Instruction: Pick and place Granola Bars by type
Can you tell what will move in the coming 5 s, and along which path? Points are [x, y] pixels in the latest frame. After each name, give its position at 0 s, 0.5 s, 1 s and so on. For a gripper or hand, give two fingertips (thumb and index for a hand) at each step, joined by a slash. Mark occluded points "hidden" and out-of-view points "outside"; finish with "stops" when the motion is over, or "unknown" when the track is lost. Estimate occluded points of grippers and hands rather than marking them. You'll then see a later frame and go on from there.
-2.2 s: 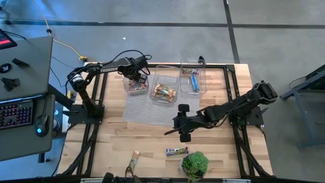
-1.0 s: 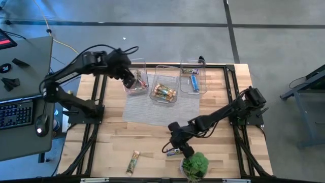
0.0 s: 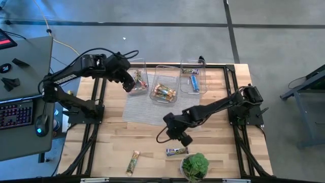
green granola bar: [133, 163] [133, 163] [133, 163] [133, 163] [133, 163] [136, 154] [140, 144] [142, 138] stops
robot's left gripper: [129, 76]/[134, 81] [144, 118]/[145, 125] [133, 150]/[135, 156] [131, 159]/[135, 163] [130, 159]/[135, 163] [132, 149]/[138, 152] [135, 142]/[139, 145] [142, 133]/[145, 139] [143, 133]/[145, 139] stops
robot's right gripper: [173, 139]/[169, 134] [173, 129]/[170, 123] [172, 124]/[169, 118] stops

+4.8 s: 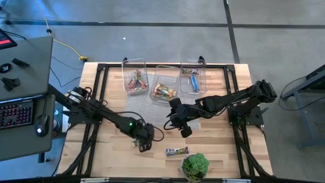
green granola bar: [142, 139] [141, 138] [146, 136] [149, 135] [151, 134] [152, 133] [155, 132] [155, 132] [157, 129] [162, 108] [165, 84]
robot's left gripper: [146, 136]/[148, 141] [144, 135]/[144, 140] [148, 133]/[149, 138] [154, 130]/[154, 133] [154, 131]/[155, 135] [151, 129]/[152, 136] [150, 131]/[150, 138] [150, 129]/[151, 137] [152, 129]/[153, 133] [161, 107]/[162, 111] [165, 84]/[167, 87]
robot's right gripper: [170, 125]/[167, 118] [170, 125]/[167, 118] [169, 125]/[167, 118] [175, 123]/[173, 116] [181, 127]/[179, 120] [183, 128]/[181, 121] [180, 129]/[178, 122] [177, 132]/[176, 125] [173, 130]/[172, 123] [176, 128]/[175, 121] [177, 132]/[176, 126]

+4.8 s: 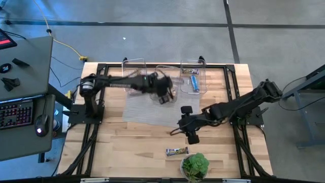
blue granola bar: [177, 151] [177, 151] [177, 151] [177, 151] [177, 151] [177, 151] [178, 151] [178, 147] [176, 137] [174, 129] [174, 129]
robot's left gripper: [163, 87]/[164, 90] [164, 80]/[166, 83] [165, 83]/[167, 86] [168, 75]/[171, 80] [162, 108]/[162, 115] [171, 142]/[169, 150] [176, 149]/[173, 156] [175, 141]/[173, 148] [170, 129]/[170, 136] [170, 116]/[170, 123] [167, 104]/[169, 111]
robot's right gripper: [179, 131]/[178, 124] [175, 131]/[174, 124] [175, 137]/[172, 131] [176, 143]/[172, 137] [174, 133]/[172, 127] [182, 123]/[180, 115] [182, 123]/[181, 116] [182, 123]/[181, 116] [183, 123]/[182, 116] [179, 128]/[179, 122] [177, 132]/[177, 126]

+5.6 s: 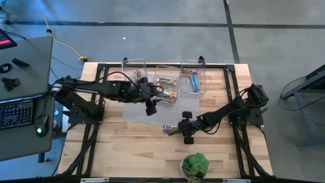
blue granola bar: [173, 130] [190, 105] [192, 93] [190, 90] stops
robot's left gripper: [158, 92]/[161, 99] [157, 86]/[160, 93] [155, 83]/[157, 91] [148, 84]/[151, 92] [113, 84]/[114, 92] [115, 96]/[113, 104] [125, 106]/[123, 113] [128, 109]/[127, 117] [129, 108]/[128, 115] [131, 109]/[130, 116] [131, 109]/[131, 116]
robot's right gripper: [178, 132]/[178, 127] [183, 115]/[184, 112] [196, 86]/[197, 84] [195, 83]/[197, 78] [205, 83]/[206, 79] [216, 94]/[216, 90] [207, 98]/[207, 94] stops

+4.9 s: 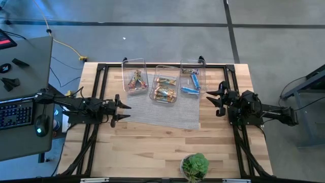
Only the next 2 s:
gloved human hand: outside outside outside [26, 131]/[34, 124] [33, 124]/[40, 116]

